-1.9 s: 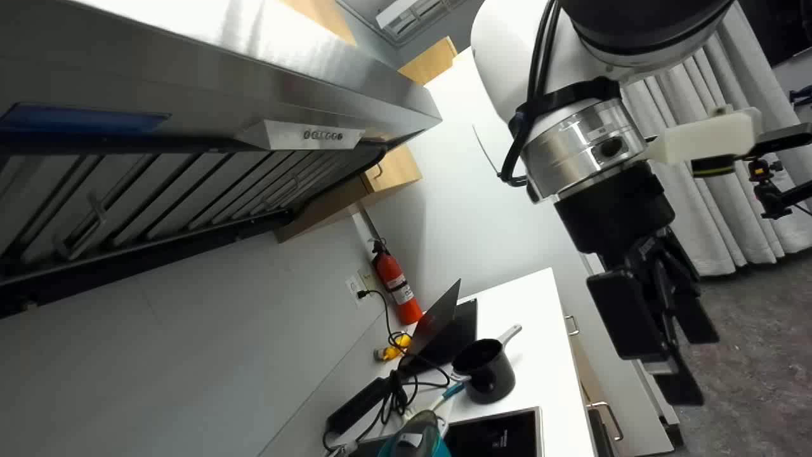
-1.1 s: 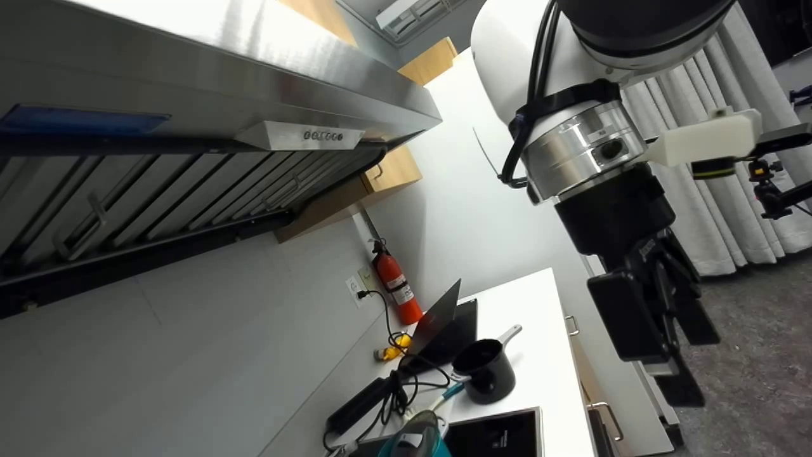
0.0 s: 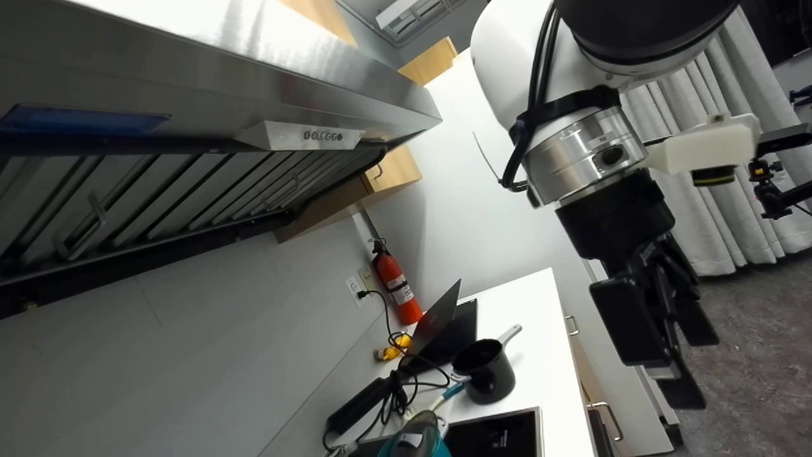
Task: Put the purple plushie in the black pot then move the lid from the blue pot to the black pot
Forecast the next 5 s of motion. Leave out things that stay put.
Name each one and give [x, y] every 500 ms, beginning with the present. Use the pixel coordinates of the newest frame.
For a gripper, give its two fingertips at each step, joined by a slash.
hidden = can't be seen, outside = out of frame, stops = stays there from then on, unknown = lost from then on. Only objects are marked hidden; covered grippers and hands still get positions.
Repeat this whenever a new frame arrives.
purple plushie: hidden hidden hidden hidden hidden hidden hidden hidden hidden [447, 371] [466, 338]
gripper: [703, 342]/[688, 400] [673, 370]/[662, 433] [630, 426]/outside [568, 436]/outside [517, 436]/outside [502, 445]/outside [501, 454]/outside outside [469, 454]/outside [441, 355]/[435, 365] [465, 323]/[459, 330]

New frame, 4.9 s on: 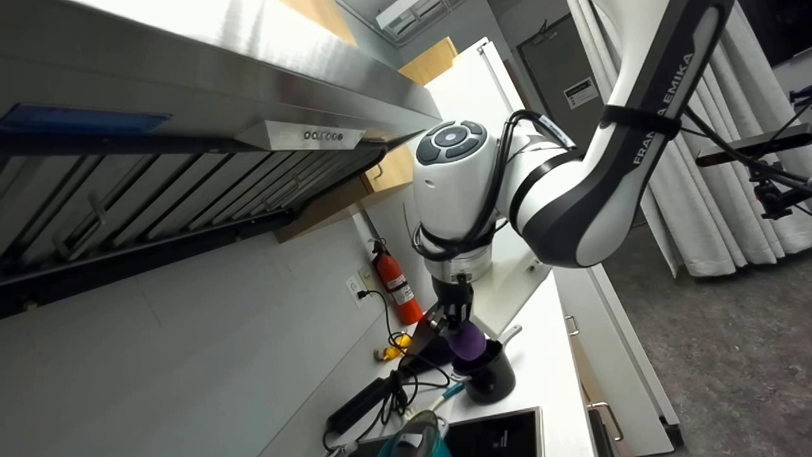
purple plushie: [466, 340] [470, 324] [467, 327] [464, 331] [471, 334] [477, 345] [480, 364] stops
gripper: [463, 326]/[456, 334] [471, 310]/[464, 316] [465, 318]/[459, 323] [463, 318]/[456, 324] [470, 321]/[463, 327] [480, 320]/[458, 338] [484, 319]/[451, 346] [474, 335]/[441, 364] [462, 353]/[432, 391] [450, 361]/[424, 405] [440, 369]/[413, 417]

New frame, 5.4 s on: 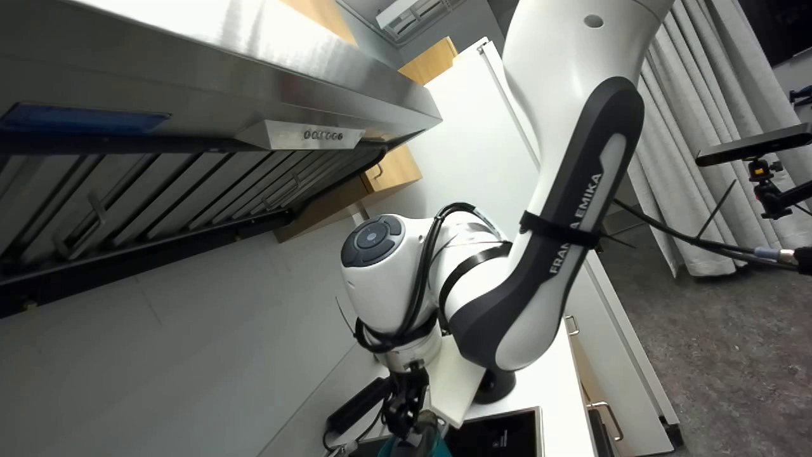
glass pot lid: [410, 443] [410, 443] [410, 443] [410, 443] [409, 443] [407, 437] [407, 404] [426, 356] [443, 336] [453, 326] [467, 328]
gripper: [440, 377]/[415, 427] [435, 389]/[411, 442] [425, 398]/[401, 451] [420, 416]/outside [408, 427]/[401, 443] [403, 429]/[399, 437] [405, 387]/[401, 394] [423, 345]/[419, 350] [441, 326]/[436, 330] [452, 316]/[448, 320] [466, 319]/[461, 322]

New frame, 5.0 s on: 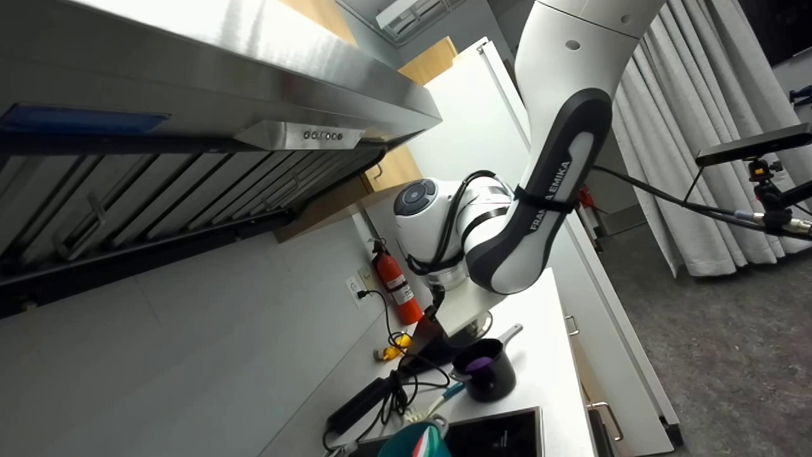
glass pot lid: [467, 328] [475, 345] [480, 354] stops
gripper: [466, 319]/[461, 322] [474, 331]/[470, 334] [480, 342]/[475, 346] [476, 341]/[471, 345] [468, 337]/[463, 341] [471, 337]/[465, 342] [480, 332]/[454, 350] [479, 334]/[446, 359] [487, 347]/[456, 379] [529, 347]/[501, 388] [586, 351]/[560, 402]

